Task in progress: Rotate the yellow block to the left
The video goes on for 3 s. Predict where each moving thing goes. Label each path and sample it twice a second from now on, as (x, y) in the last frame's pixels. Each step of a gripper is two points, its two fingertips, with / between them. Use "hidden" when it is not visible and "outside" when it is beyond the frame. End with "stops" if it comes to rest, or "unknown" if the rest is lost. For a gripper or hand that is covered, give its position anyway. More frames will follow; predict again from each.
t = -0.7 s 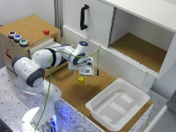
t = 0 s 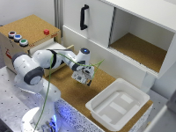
gripper: (86, 79)/(78, 75) (87, 80)/(79, 76) (85, 79)/(81, 78) (84, 76)/(81, 77) (83, 76)/(81, 78) (83, 76)/(81, 78) (85, 74)/(79, 78)

